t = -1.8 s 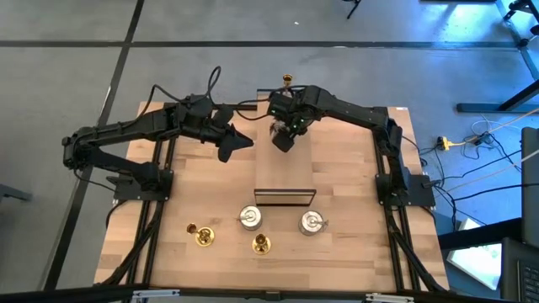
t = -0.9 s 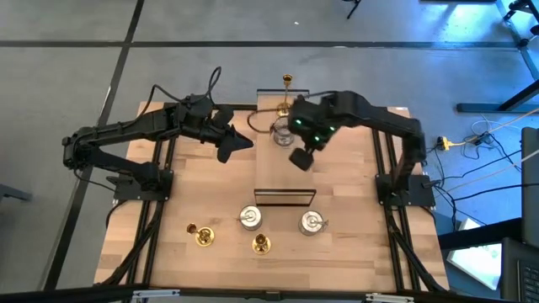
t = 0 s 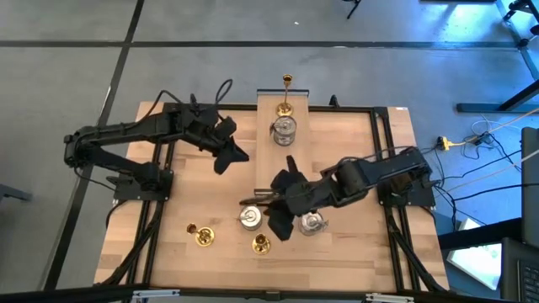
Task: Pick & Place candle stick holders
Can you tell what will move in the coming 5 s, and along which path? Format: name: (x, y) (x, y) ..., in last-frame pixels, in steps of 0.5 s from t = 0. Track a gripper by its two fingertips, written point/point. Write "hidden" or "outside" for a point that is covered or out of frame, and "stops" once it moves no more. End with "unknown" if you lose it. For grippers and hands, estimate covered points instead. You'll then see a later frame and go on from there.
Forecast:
robot's left gripper: (248, 159)/(248, 161) (261, 154)/(262, 156) (278, 146)/(280, 148) (271, 133)/(273, 134) (267, 143)/(267, 143) (269, 145)/(269, 145) (266, 136)/(266, 136) (272, 136)/(272, 136) stops
robot's right gripper: (265, 214)/(268, 209) (288, 202)/(290, 197) (320, 190)/(320, 186) (320, 167)/(320, 165) (300, 159)/(300, 159) (298, 150)/(298, 150) (299, 142)/(299, 142) (299, 141)/(299, 141) (293, 141)/(293, 140) stops

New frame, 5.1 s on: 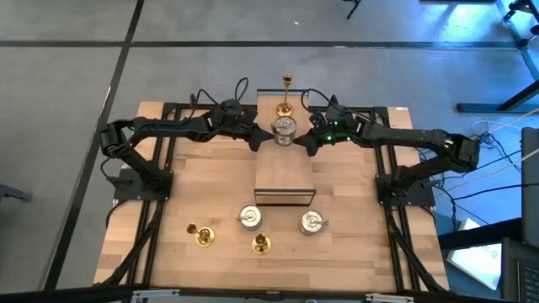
robot's left gripper: (274, 137)/(274, 137) (274, 136)/(274, 136) (273, 133)/(273, 133) (278, 131)/(278, 131) (272, 137)/(272, 137) (272, 137)/(272, 137) (270, 139)/(270, 139) (270, 139)/(270, 139) (270, 139)/(270, 139) (270, 139)/(270, 139) (266, 129)/(266, 129)
robot's right gripper: (293, 141)/(293, 141) (292, 138)/(292, 138) (293, 137)/(293, 137) (292, 137)/(293, 137) (294, 136)/(294, 136) (296, 132)/(296, 132) (302, 126)/(302, 126) (300, 124)/(300, 124) stops

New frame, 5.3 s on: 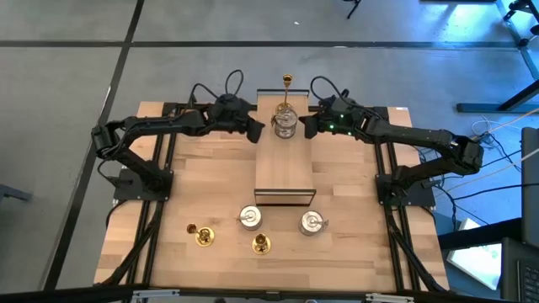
robot's left gripper: (264, 125)/(265, 125) (268, 119)/(268, 119) (271, 124)/(271, 124) (271, 124)/(271, 124) (265, 120)/(265, 120) (272, 124)/(272, 124) (274, 125)/(274, 125) (268, 120)/(268, 120) (263, 126)/(263, 126) (267, 159)/(267, 159) (264, 175)/(264, 176)
robot's right gripper: (299, 118)/(299, 118) (297, 117)/(297, 117) (295, 118)/(295, 118) (295, 117)/(295, 117) (302, 118)/(302, 118) (302, 118)/(302, 118) (302, 118)/(302, 118) (301, 123)/(301, 123) (311, 141)/(311, 141) (332, 172)/(331, 170) (333, 188)/(332, 185)

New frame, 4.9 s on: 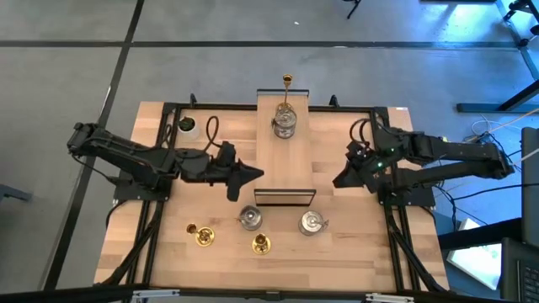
robot's left gripper: (264, 173)/(264, 173) (263, 188)/(263, 189) (259, 197)/(259, 197) (245, 217)/(245, 217) (235, 194)/(235, 194) (214, 180)/(214, 180) (217, 171)/(217, 171) (215, 178)/(215, 179) stops
robot's right gripper: (334, 187)/(333, 184) (324, 192)/(325, 189) (302, 212)/(304, 209) (300, 189)/(299, 185) (298, 187)/(297, 183) (292, 198)/(292, 194) (297, 231)/(296, 222) (262, 255)/(265, 242) (261, 249)/(266, 236) (257, 249)/(262, 237) (254, 248)/(260, 237)

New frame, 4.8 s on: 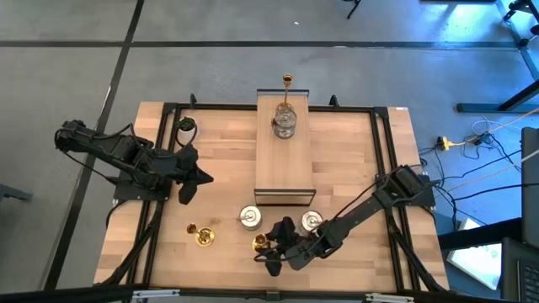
brass candlestick holder: (261, 243) (261, 242) (262, 236) (267, 224) (272, 206) (289, 183) (303, 164) (305, 148) (304, 141) (297, 138) (291, 136)
robot's left gripper: (213, 180)/(213, 180) (213, 180)/(213, 180) (213, 181)/(213, 181) (213, 181)/(213, 181) (215, 181)/(215, 182) (223, 167)/(223, 167) (246, 143)/(246, 143) (258, 125)/(259, 125) (262, 119)/(262, 119) stops
robot's right gripper: (255, 249)/(261, 237) (254, 241)/(258, 234) (255, 242)/(255, 241) (246, 249)/(246, 249) (269, 207)/(269, 206) (281, 190)/(282, 189) (300, 163)/(300, 162) (299, 153)/(299, 152) (298, 135)/(298, 134) (291, 140)/(291, 140) (283, 135)/(283, 134)

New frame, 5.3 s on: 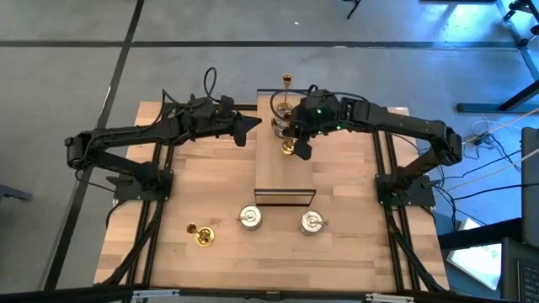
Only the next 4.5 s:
robot's right gripper: (283, 133)/(283, 133) (285, 132)/(286, 132) (283, 141)/(283, 141) (282, 137)/(282, 136) (284, 133)/(285, 133) (281, 136)/(282, 135) (281, 134)/(282, 134) (280, 136)/(282, 133) (275, 141)/(282, 135) (275, 149)/(287, 139)

